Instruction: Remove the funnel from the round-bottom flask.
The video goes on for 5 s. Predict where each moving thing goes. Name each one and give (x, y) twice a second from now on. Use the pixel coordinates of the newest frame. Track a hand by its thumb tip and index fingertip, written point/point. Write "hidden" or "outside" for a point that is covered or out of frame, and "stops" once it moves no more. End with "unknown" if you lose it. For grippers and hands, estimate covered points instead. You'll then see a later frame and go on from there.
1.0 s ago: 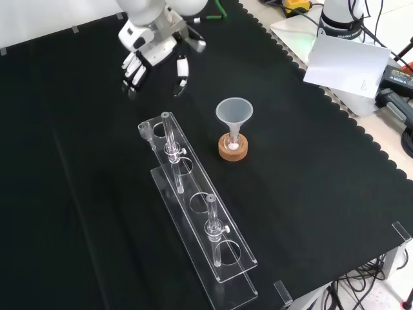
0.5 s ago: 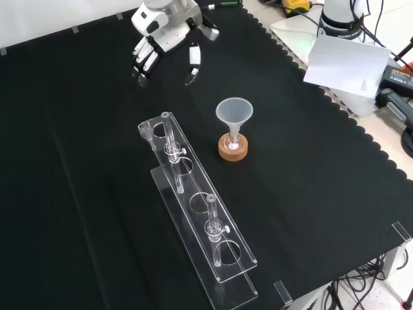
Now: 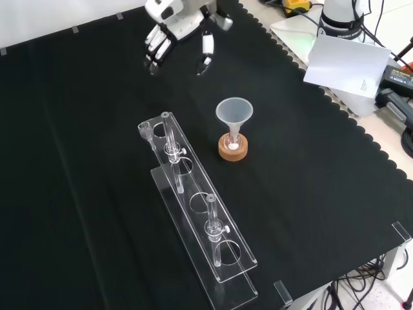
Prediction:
white robot hand: (199, 73)/(154, 72) (226, 63)/(179, 59) (255, 70)/(205, 71) (268, 80)/(212, 84) (271, 91)/(213, 97) (271, 99)/(213, 107) (270, 103)/(213, 113) (268, 106)/(213, 118) (265, 112)/(211, 125) (262, 115)/(209, 128) (259, 116)/(209, 128)

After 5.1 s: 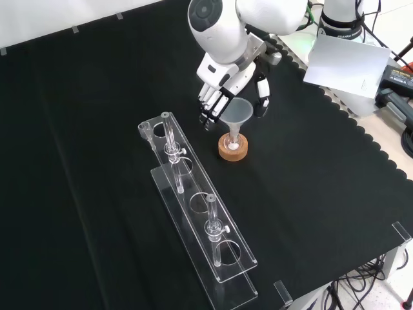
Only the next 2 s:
translucent plastic funnel: (234, 116) (238, 113) (242, 110) (243, 102) (243, 94)
white robot hand: (259, 116)/(209, 128) (261, 117)/(214, 124) (263, 118)/(220, 121) (264, 111)/(221, 111) (263, 104)/(221, 102)

